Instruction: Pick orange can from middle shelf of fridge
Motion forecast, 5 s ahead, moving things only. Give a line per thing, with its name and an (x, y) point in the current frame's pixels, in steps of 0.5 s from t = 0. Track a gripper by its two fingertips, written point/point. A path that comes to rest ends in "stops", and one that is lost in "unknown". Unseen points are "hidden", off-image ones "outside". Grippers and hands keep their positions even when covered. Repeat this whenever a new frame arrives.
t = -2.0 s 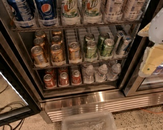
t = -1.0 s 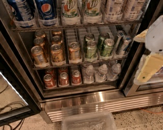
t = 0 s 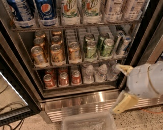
robot gripper with yellow fingers: (116, 66)/(111, 112) (109, 73)/(96, 115) (106, 73)/(86, 109) (105, 72)/(79, 103) (105, 72)/(76, 99) (108, 71)/(76, 96) (115, 70)/(79, 90) (118, 74)/(82, 92) (111, 74)/(76, 94) (107, 73)/(72, 93) (98, 72)/(66, 99)

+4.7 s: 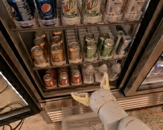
robot gripper with yellow fingers: (106, 73)/(71, 94) (95, 72)/(63, 101) (86, 70)/(54, 102) (77, 67)/(46, 100) (69, 64)/(37, 98) (65, 64)/(31, 96) (62, 63)/(25, 94) (60, 63)/(22, 92) (60, 64)/(22, 89) (61, 63)/(27, 82) (61, 62)/(31, 76)

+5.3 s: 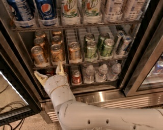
robot gripper with yellow fingers: (60, 61)/(35, 72) (57, 60)/(40, 68) (59, 60)/(42, 67) (61, 60)/(43, 66) (61, 60)/(44, 65) (66, 60)/(39, 68) (70, 60)/(34, 71) (68, 57)/(32, 69) (65, 51)/(30, 65) (62, 51)/(28, 66) (59, 61)/(26, 75)

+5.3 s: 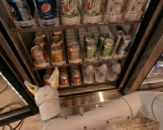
robot gripper with yellow fingers: (57, 68)/(25, 81) (64, 68)/(36, 75) (73, 64)/(46, 68) (69, 64)/(43, 69) (65, 63)/(41, 69) (65, 61)/(45, 66) (66, 58)/(46, 63) (67, 55)/(46, 60) (67, 53)/(47, 57) (67, 51)/(47, 55) (67, 48)/(48, 53)

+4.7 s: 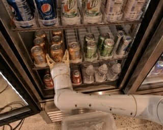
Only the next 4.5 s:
orange can: (58, 54) (58, 53) (58, 54) (58, 55) (58, 55) (57, 55) (56, 55) (53, 57) (48, 60) (44, 65)
orange can: (58, 45) (58, 45) (58, 45) (58, 44) (58, 44) (58, 45) (58, 45) (58, 48) (58, 50) (58, 53)
robot gripper with yellow fingers: (67, 50)/(47, 54) (67, 48)/(49, 52) (65, 48)/(50, 51) (64, 50)/(50, 53) (64, 50)/(50, 53) (64, 49)/(49, 53) (63, 49)/(48, 53) (61, 51)/(44, 56) (57, 54)/(39, 59) (52, 56)/(34, 63)

